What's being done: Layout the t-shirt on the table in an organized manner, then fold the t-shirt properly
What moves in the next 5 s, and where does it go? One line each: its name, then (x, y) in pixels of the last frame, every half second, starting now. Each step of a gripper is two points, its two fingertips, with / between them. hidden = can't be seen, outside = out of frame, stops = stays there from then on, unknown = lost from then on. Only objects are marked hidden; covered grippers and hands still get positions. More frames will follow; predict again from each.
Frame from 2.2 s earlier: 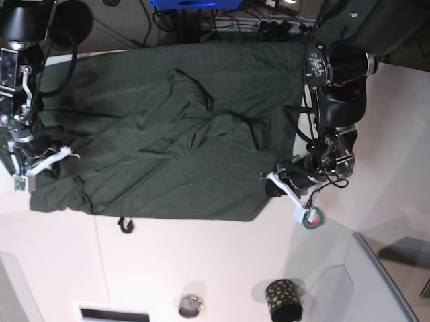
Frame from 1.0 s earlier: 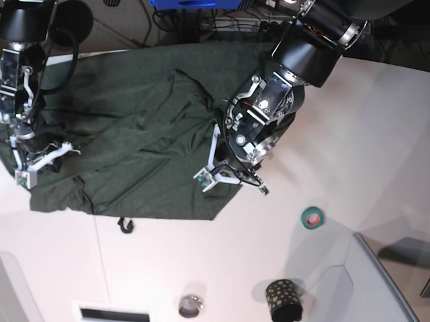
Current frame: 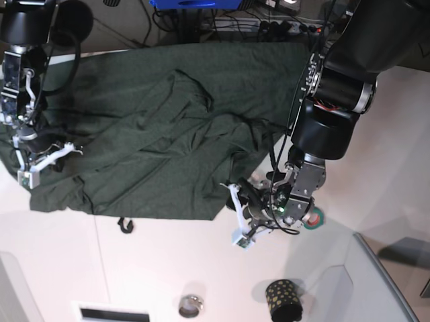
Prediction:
robot's left gripper: (243, 208)/(230, 200) (231, 202)/(218, 194) (228, 192)/(215, 186) (225, 202)/(212, 195) (225, 191)/(212, 183) (220, 185)/(218, 184) (221, 186)/(217, 184) (221, 196)/(213, 191) (222, 195)/(213, 191) (223, 196)/(211, 190) (225, 189)/(213, 183)

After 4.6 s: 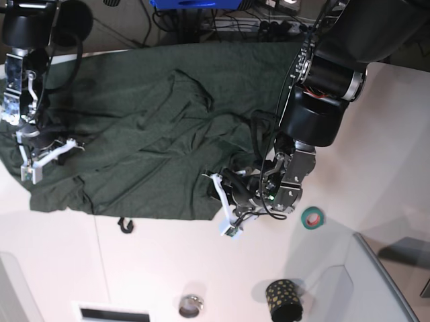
dark green t-shirt: (144, 126) (144, 126) (144, 126) (144, 128) (144, 129) (144, 129) (146, 131) (148, 134) (150, 136) stops
robot's left gripper: (223, 196)/(211, 190) (225, 189)/(214, 184) (221, 187)/(218, 185) (217, 196)/(216, 196) (219, 193)/(218, 193) (222, 196)/(221, 195) (242, 207)/(242, 206) (262, 214)/(261, 214) (272, 239)/(271, 239) (279, 238)/(278, 237) (294, 259)/(265, 251)
robot's right gripper: (66, 166)/(66, 166) (66, 166)/(66, 166) (66, 166)/(66, 166) (96, 162)/(95, 162) (146, 180)/(146, 180) (135, 179)/(135, 179) (128, 180)/(128, 180) (129, 180)/(128, 180) (129, 180)/(128, 180) (139, 181)/(132, 183) (113, 209)/(102, 211)

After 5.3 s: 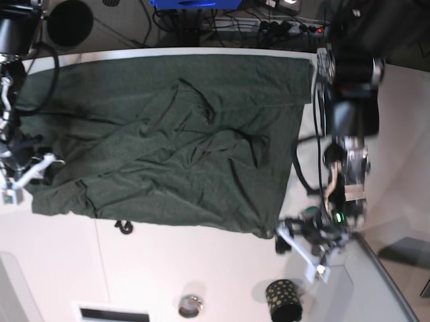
robot's left gripper: (308, 251)/(277, 250) (262, 139)/(261, 139) (268, 108)/(268, 108) (277, 145)/(276, 145) (297, 166)/(296, 166) (282, 154)/(282, 154) (271, 130)/(270, 130) (268, 108)/(268, 108) (282, 103)/(281, 103) (300, 139)/(300, 139) (337, 126)/(337, 126)
robot's right gripper: (55, 186)/(45, 186) (36, 146)/(35, 146) (33, 132)/(33, 132) (17, 189)/(15, 189) (36, 211)/(19, 206) (16, 202)/(5, 200) (28, 138)/(27, 138) (31, 114)/(30, 114) (36, 111)/(36, 111) (28, 188)/(11, 185) (24, 193)/(10, 187)

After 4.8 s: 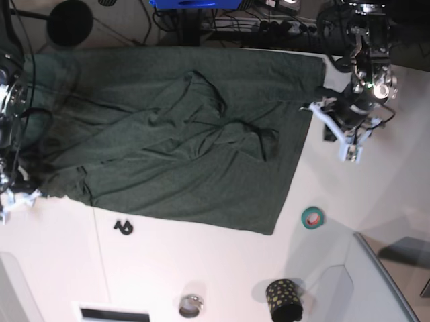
robot's left gripper: (326, 136)/(326, 136) (336, 121)/(335, 121) (335, 121)/(335, 121) (335, 125)/(335, 125) (335, 125)/(334, 125) (325, 165)/(325, 165) (318, 187)/(299, 189) (296, 192)/(277, 193) (278, 191)/(277, 191) (282, 189)/(281, 189) (286, 175)/(284, 175)
robot's right gripper: (34, 203)/(19, 196) (33, 189)/(18, 183) (35, 206)/(19, 201) (46, 194)/(31, 189) (39, 193)/(38, 192) (33, 199)/(32, 199) (34, 213)/(33, 213) stops

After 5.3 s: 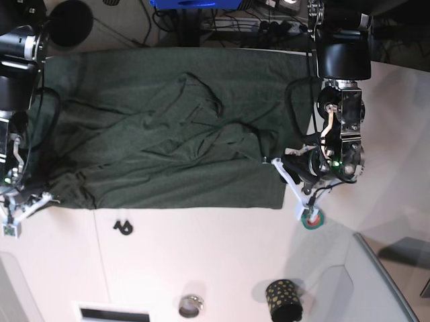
dark green t-shirt: (151, 127) (151, 127) (151, 127) (151, 127) (151, 127) (152, 128) (153, 136) (153, 146) (152, 141) (150, 133) (149, 123)
robot's left gripper: (291, 174)/(282, 173) (321, 180)/(300, 179) (301, 199)/(282, 202) (297, 202)/(279, 205) (293, 202)/(275, 206) (283, 203)/(283, 203) (289, 232)/(288, 232) (297, 241)/(296, 241) (294, 216)/(294, 216) (288, 185)/(288, 185) (305, 159)/(305, 159)
robot's right gripper: (34, 214)/(33, 214) (34, 214)/(33, 214) (34, 214)/(33, 214) (34, 214)/(33, 214) (34, 214)/(33, 214) (34, 214)/(33, 214) (33, 226)/(32, 226) (44, 230)/(43, 229) (40, 224)/(39, 223) (32, 207)/(31, 207) (24, 188)/(23, 188)

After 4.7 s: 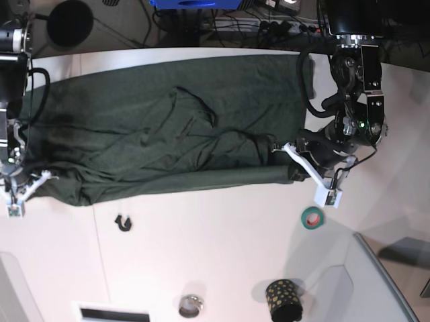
dark green t-shirt: (148, 128) (149, 120) (149, 119) (149, 119) (149, 119) (149, 118) (149, 118) (149, 118) (149, 118) (149, 117) (149, 114)
robot's left gripper: (291, 174)/(290, 174) (308, 152)/(308, 152) (306, 135)/(306, 135) (299, 135)/(299, 135) (292, 132)/(292, 132) (291, 131)/(290, 131) (292, 126)/(291, 126) (291, 116)/(291, 116) (294, 122)/(293, 122) (295, 108)/(295, 108) (306, 100)/(306, 100)
robot's right gripper: (34, 198)/(33, 198) (22, 184)/(21, 184) (34, 166)/(33, 166) (27, 177)/(11, 171) (20, 180)/(20, 180) (36, 176)/(36, 176) (33, 156)/(33, 156) (16, 184)/(16, 184) (20, 181)/(20, 181) (25, 174)/(25, 174) (25, 175)/(25, 175)

